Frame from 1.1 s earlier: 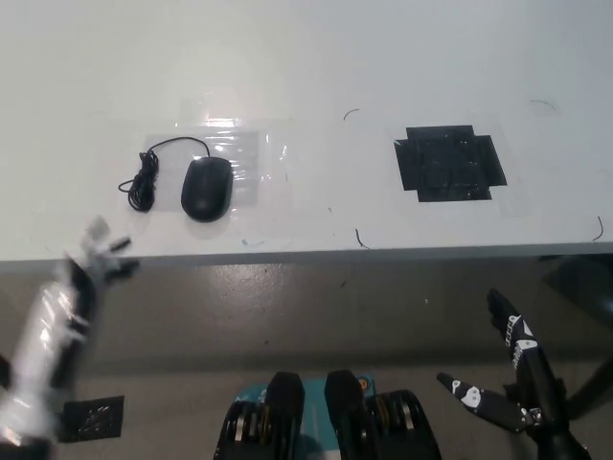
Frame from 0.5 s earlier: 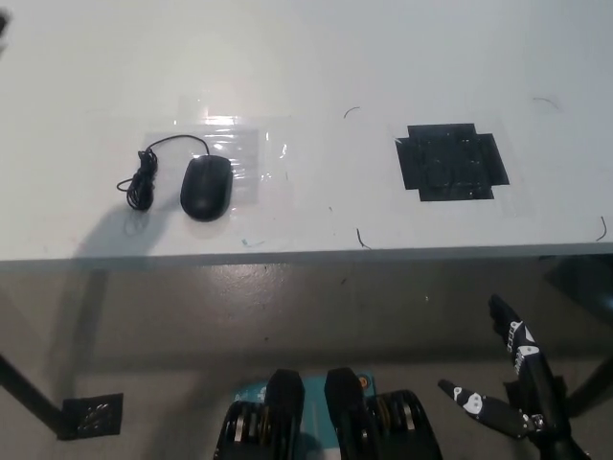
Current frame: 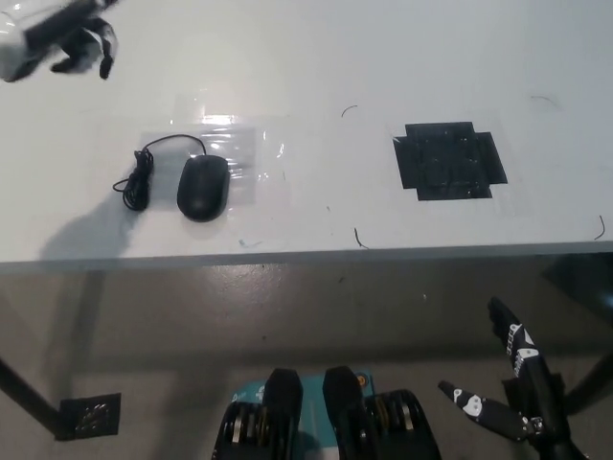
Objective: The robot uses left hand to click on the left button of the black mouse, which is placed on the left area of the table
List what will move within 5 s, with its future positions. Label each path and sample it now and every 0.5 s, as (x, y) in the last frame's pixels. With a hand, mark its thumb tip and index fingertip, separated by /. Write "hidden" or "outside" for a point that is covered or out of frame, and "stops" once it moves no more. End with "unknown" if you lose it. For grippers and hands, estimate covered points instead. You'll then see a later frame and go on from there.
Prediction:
left robot hand: (123, 0)/(103, 77) (187, 26)/(167, 62) (215, 58)/(181, 87) (230, 99)/(193, 123) (234, 131)/(195, 152) (250, 148)/(209, 167) (249, 149)/(209, 168) (244, 148)/(204, 169) (242, 148)/(203, 169) (244, 145)/(206, 164) (251, 102)/(223, 124)

